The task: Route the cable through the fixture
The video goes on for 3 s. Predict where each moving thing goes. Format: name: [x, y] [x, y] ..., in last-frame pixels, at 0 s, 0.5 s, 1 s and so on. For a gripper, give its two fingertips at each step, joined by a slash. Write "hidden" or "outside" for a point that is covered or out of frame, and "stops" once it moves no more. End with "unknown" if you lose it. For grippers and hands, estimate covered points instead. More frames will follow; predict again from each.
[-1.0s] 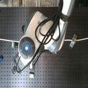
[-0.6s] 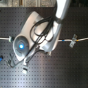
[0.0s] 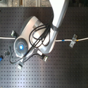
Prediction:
white cable: [44, 40] [44, 40] [44, 39] [44, 39] [44, 37] [43, 37] [44, 38]
robot's right gripper: [32, 46]/[33, 46] [31, 45]/[32, 45] [29, 42]/[30, 43] [29, 38]/[29, 38] [27, 39]/[28, 39] [26, 37]/[27, 37] [30, 38]/[31, 38]

